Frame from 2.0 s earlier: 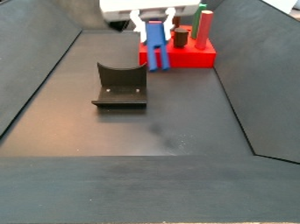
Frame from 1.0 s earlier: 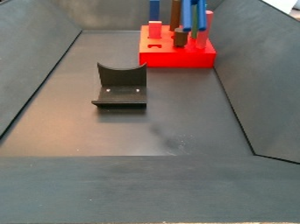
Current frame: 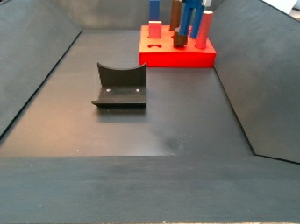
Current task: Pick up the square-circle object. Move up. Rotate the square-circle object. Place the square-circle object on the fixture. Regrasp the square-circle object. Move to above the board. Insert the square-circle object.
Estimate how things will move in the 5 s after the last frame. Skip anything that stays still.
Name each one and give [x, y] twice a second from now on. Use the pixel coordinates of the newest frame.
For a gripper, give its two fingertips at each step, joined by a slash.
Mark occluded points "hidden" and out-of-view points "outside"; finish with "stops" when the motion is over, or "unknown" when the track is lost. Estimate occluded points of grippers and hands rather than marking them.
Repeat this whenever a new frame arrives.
blue two-legged square-circle peg: [193, 10] [195, 10] [195, 10] [195, 10] [195, 10] [196, 10] [196, 13] [195, 19] [194, 26] [193, 39] [189, 60]
gripper: [185, 1]/[202, 4] outside/[202, 4] outside/[200, 4] outside/[196, 4] [198, 0]/[193, 4] [201, 1]/[190, 4] [203, 2]/[187, 3] [205, 3]/[186, 2] [205, 13]/[187, 13] [200, 39]/[183, 39] [196, 60]/[180, 60]

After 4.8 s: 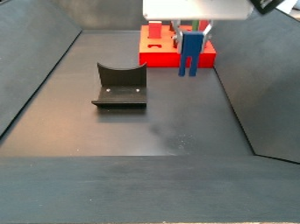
blue two-legged square-circle peg: [191, 52] [187, 72] [187, 76] stops
gripper: [197, 53]/[181, 53] [194, 70]/[179, 70] [199, 74]/[171, 74] [201, 74]/[169, 74] [201, 74]/[169, 74] [201, 74]/[168, 73] [207, 55]/[171, 55] [209, 46]/[173, 49] [205, 44]/[176, 52] [200, 42]/[182, 54] [194, 41]/[188, 56]

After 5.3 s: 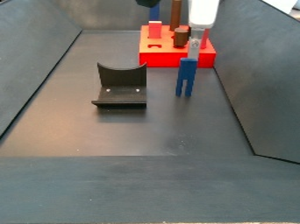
blue two-legged square-circle peg: [187, 76] [187, 76] [187, 76] [187, 76] [187, 76] [187, 76] [187, 76] [186, 71] [183, 60] [181, 49] [180, 22]
gripper: [190, 41]/[193, 56] [184, 41]/[199, 56] [179, 42]/[205, 55] [175, 43]/[209, 53] [173, 45]/[210, 51] [172, 47]/[210, 48] [172, 61]/[208, 61] [177, 75]/[198, 75] [175, 68]/[192, 69] [170, 48]/[190, 49] [167, 19]/[190, 19]

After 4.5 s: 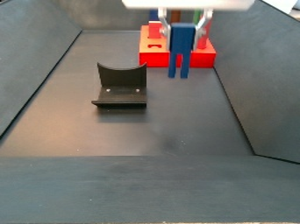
blue two-legged square-circle peg: [181, 49] [180, 22] [179, 4] hidden hidden hidden hidden hidden hidden [199, 0] [199, 2]
gripper: [170, 48]/[190, 49] [167, 19]/[190, 19] outside outside outside outside outside outside outside outside outside

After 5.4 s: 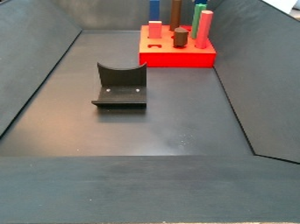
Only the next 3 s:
blue two-legged square-circle peg: [199, 5] [198, 8] [197, 11] [196, 13] [195, 15] [194, 18] [194, 19]
gripper: [195, 0]/[205, 0] [194, 6]/[204, 6] [192, 13]/[202, 12] [190, 13]/[200, 12] [189, 12]/[200, 12] [189, 16]/[199, 16] [188, 19]/[198, 19]

